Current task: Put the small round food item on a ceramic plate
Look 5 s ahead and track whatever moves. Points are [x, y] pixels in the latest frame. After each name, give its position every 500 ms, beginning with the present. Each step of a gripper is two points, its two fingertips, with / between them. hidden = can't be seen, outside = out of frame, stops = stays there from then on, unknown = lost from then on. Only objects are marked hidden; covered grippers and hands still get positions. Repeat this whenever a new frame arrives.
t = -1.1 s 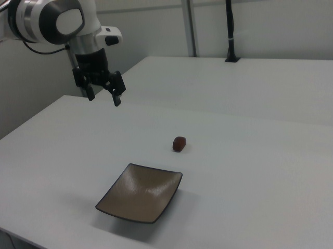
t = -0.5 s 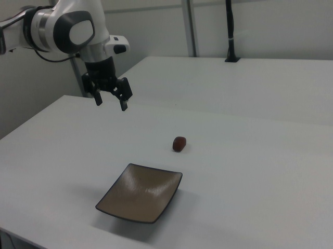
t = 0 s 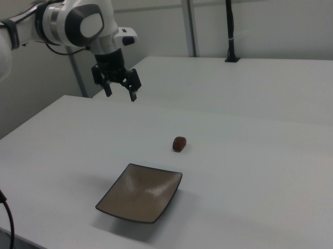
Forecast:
small reddish-brown food item: [180, 144] [180, 144] [180, 144] [180, 144] [180, 144] [180, 144] [180, 144] [179, 144] [173, 140] [154, 127] [136, 113]
gripper: [133, 100]/[111, 96] [148, 98]/[127, 94] [165, 103]/[144, 99] [178, 116]/[158, 111] [184, 127]/[165, 122] [187, 137]/[168, 133] [188, 142]/[169, 139] [186, 145]/[172, 143] [182, 145]/[176, 144] [178, 132]/[172, 131] [149, 110]/[141, 109]

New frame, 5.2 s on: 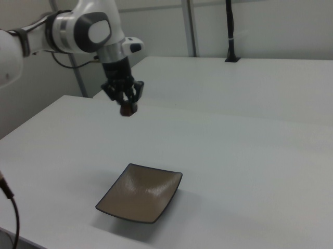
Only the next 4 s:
small reddish-brown food item: [129, 108] [128, 130] [127, 152] [126, 174] [131, 182] [135, 190] [139, 196] stops
gripper: [134, 112]/[126, 112] [116, 138]/[108, 137] [118, 163]/[110, 161] [132, 178]/[123, 176] [142, 191]/[134, 189] [146, 195]/[135, 193] [149, 181]/[126, 175] [138, 124]/[115, 120] [129, 102]/[108, 95]

